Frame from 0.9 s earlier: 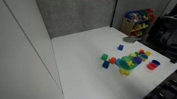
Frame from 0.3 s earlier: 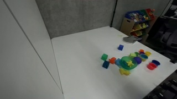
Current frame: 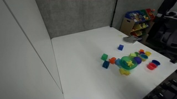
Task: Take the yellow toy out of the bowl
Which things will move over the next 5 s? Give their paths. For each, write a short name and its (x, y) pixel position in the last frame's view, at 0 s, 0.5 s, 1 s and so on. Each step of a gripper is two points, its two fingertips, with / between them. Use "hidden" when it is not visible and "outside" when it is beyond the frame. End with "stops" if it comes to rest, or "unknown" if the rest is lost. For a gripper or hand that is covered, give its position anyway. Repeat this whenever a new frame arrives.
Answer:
yellow star toy: (130, 64) (130, 64) (130, 64) (130, 64) (130, 64) (130, 64) (130, 64) (130, 64) (129, 64) (128, 62) (128, 60)
gripper: (160, 20)/(156, 23) (148, 28)/(142, 32) (139, 39)/(133, 42) (137, 45)/(131, 48) (136, 47)/(131, 50) (135, 54)/(129, 57) (134, 59)/(129, 62) (132, 60)/(128, 63) (130, 62)/(129, 63) (129, 60)/(128, 61) (129, 55)/(128, 55)

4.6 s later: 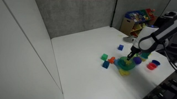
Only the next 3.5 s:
yellow star toy: (128, 62) (129, 60) (129, 58) stops
gripper: (129, 60)/(128, 60) (129, 54)/(129, 54) (134, 48)/(134, 48) (137, 47)/(134, 49) (142, 45)/(137, 48) (149, 39)/(142, 41) (166, 31)/(157, 34) outside/(173, 29)

